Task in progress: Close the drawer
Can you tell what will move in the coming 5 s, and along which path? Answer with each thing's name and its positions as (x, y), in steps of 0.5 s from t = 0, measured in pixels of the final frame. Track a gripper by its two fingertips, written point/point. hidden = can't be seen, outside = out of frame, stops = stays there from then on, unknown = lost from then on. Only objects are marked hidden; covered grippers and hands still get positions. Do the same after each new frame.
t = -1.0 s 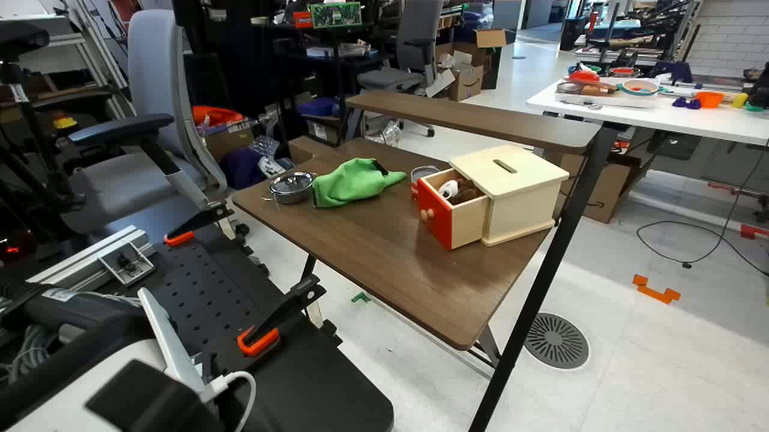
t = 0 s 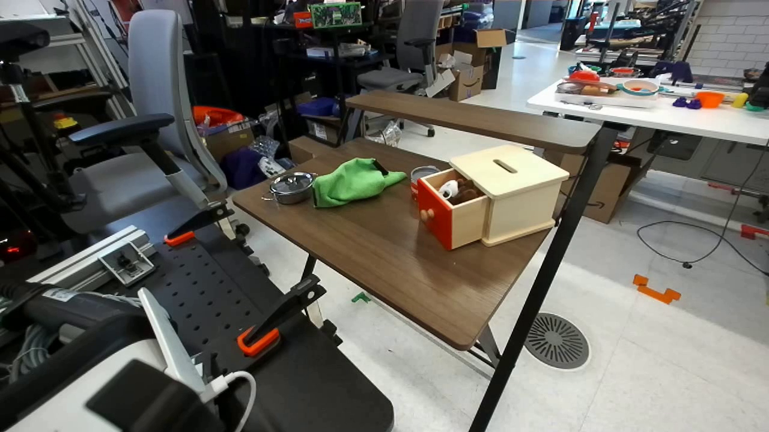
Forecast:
red-fronted wooden drawer: (452, 209) (452, 209) (452, 209) (452, 209) (452, 209) (452, 209) (452, 209) (453, 209) (458, 207) (465, 205) (475, 202)
gripper: (234, 46)/(207, 33) (300, 55)/(275, 44) (361, 78)/(337, 67) (391, 126)/(369, 110) (402, 170)/(381, 151) (413, 201)/(392, 180) (426, 216)/(404, 194) (440, 216)/(417, 194) (448, 209)/(425, 188) (462, 205)/(438, 184) (477, 201)/(453, 180)

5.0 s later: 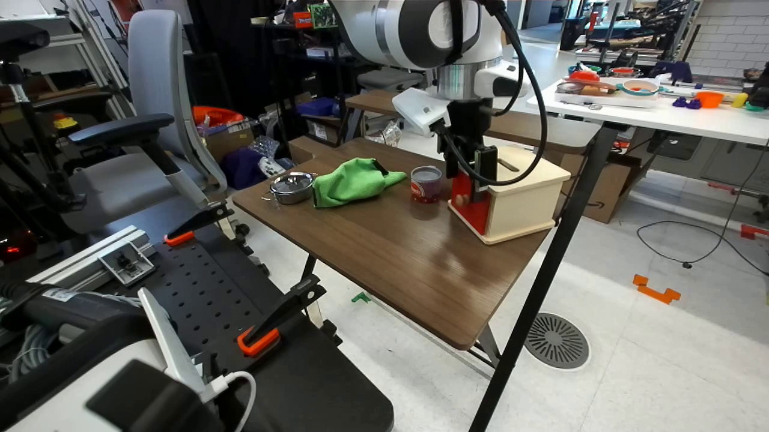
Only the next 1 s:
gripper: (477, 201)/(453, 180) (472, 206)/(449, 185) (456, 208)/(432, 189)

